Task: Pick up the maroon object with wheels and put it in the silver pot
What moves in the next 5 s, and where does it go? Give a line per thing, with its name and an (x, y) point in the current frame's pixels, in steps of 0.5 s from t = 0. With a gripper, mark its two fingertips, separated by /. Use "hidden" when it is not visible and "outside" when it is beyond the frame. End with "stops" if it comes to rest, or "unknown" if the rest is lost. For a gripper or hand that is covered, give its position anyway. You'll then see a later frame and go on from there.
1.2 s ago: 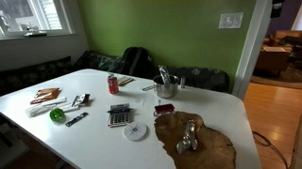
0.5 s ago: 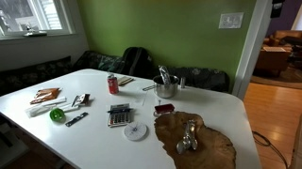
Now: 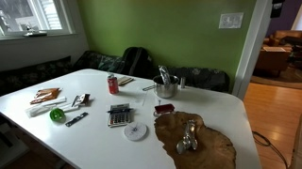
maroon toy wagon: (164, 109) (164, 109) (164, 109) (164, 109) (164, 109) (164, 109) (164, 109) (164, 109) (164, 109) (163, 110) (154, 101)
gripper: (275, 15)/(275, 18) (264, 27)/(260, 33) (240, 58)/(235, 64) (228, 61)/(217, 67) (210, 75)/(195, 82) (198, 82)/(182, 86) (191, 98)/(176, 101) (187, 98)/(172, 100) (182, 106)/(169, 106) (174, 109)/(170, 109) (165, 104)/(165, 104)

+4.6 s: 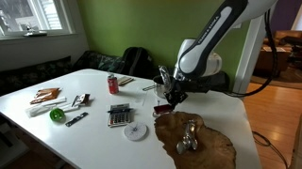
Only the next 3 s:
maroon toy wagon: (163, 110) (152, 98) (146, 72) (174, 73) (172, 75) (170, 75) (166, 74)
gripper: (173, 109)/(170, 109) (162, 100)/(162, 99) (154, 71)/(153, 71) (185, 74)/(184, 74) (183, 78)/(183, 78) (184, 76)/(183, 76) (174, 70)/(174, 70)

